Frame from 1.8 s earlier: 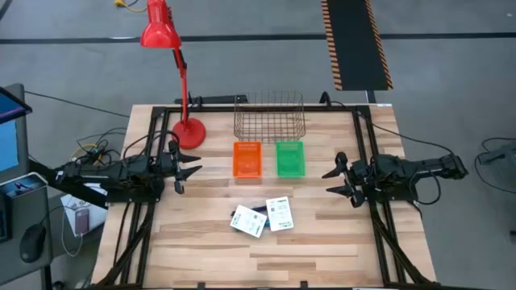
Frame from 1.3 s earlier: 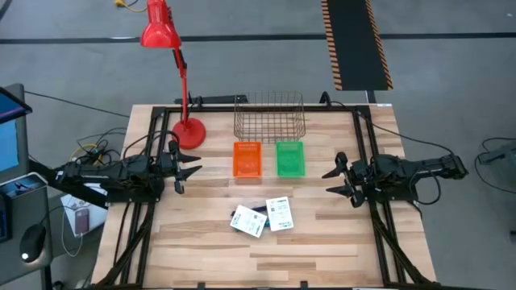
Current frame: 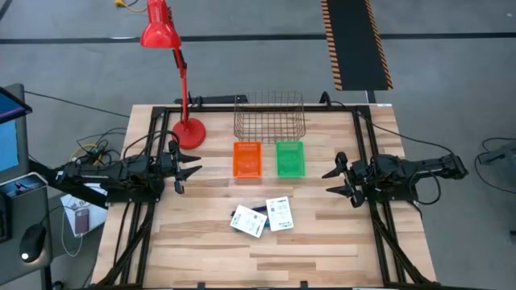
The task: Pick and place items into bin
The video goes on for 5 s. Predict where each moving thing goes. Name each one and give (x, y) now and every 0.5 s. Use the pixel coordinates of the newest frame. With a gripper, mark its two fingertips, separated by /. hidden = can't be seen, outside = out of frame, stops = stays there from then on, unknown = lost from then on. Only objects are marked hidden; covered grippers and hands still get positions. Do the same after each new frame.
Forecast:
robot's right gripper: (326, 189)/(322, 178) (326, 189)/(322, 178) (324, 184)/(321, 173) (323, 181)/(321, 169) (323, 165)/(323, 157) (322, 181)/(320, 178) (317, 194)/(319, 193) (319, 199)/(321, 200) (313, 199)/(316, 200) (306, 208)/(310, 210) (297, 220)/(302, 222)

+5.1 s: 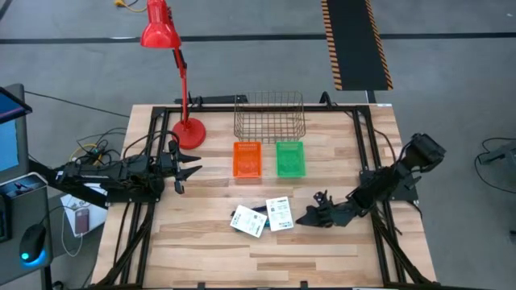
robot's right gripper: (296, 223)/(301, 224) (292, 223)/(298, 225) (289, 221)/(295, 222) (289, 221)/(295, 222) (288, 223)/(294, 224) (286, 224)/(292, 225) (284, 224)/(289, 226) (285, 226)/(288, 227) (286, 226)/(288, 227) (286, 227)/(287, 227) (285, 223)/(285, 223)

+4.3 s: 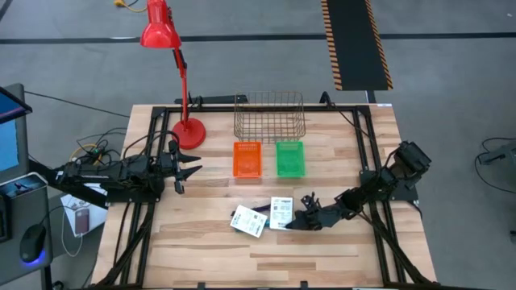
white printed card: (281, 213) (280, 209) (281, 201) (288, 177) (292, 163) (292, 159) (291, 158) (289, 159) stops
robot's right gripper: (286, 227)/(287, 227) (286, 226)/(287, 226) (286, 215)/(287, 215) (296, 186)/(297, 187) (297, 174)/(299, 174) (296, 168)/(298, 169) (297, 168)/(298, 169) (296, 167)/(298, 168) (295, 164)/(297, 165) (294, 158)/(296, 159) (294, 158)/(297, 159)

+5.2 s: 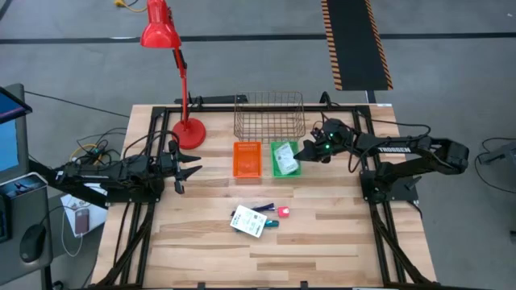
robot's left gripper: (201, 159)/(202, 166) (201, 159)/(202, 166) (201, 159)/(202, 166) (201, 159)/(202, 166) (201, 159)/(202, 166) (201, 159)/(201, 166) (204, 178)/(202, 185) (212, 191)/(210, 199) (222, 205)/(220, 213) (218, 204)/(215, 213) (213, 198)/(211, 207)
robot's right gripper: (293, 157)/(297, 159) (293, 165)/(297, 166) (292, 182)/(296, 181) (299, 182)/(303, 178) (299, 183)/(303, 178) (297, 186)/(301, 181) (297, 186)/(301, 181) (297, 186)/(301, 182) (295, 190)/(299, 184) (285, 228)/(284, 218) (268, 229)/(267, 222)

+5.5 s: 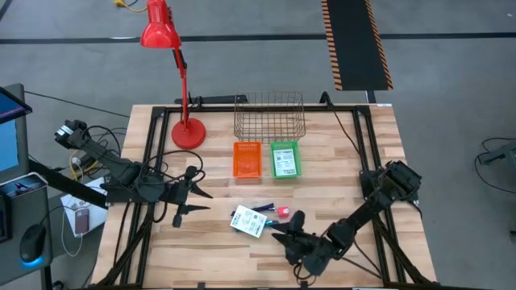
robot's right gripper: (273, 234)/(273, 227) (274, 235)/(274, 227) (275, 235)/(274, 228) (276, 241)/(275, 233) (272, 247)/(271, 240) (267, 245)/(266, 238) (265, 240)/(264, 234) (263, 235)/(262, 228) (263, 234)/(261, 227) (261, 233)/(259, 225) (260, 230)/(257, 222)

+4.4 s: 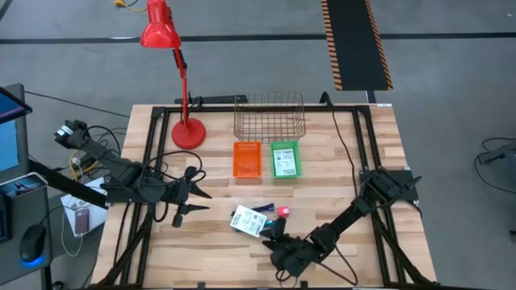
white printed card: (248, 221) (248, 221) (248, 221) (248, 221) (249, 219) (251, 216) (251, 209) (251, 202) (252, 196) (257, 192) (259, 186)
robot's right gripper: (262, 234)/(259, 226) (260, 230)/(258, 223) (259, 228)/(257, 220) (259, 227)/(256, 220) (258, 226)/(256, 221) (258, 225)/(257, 222) (257, 223)/(256, 221) (255, 220)/(255, 219) (256, 213)/(255, 211) (259, 209)/(259, 208) (260, 200)/(260, 199)

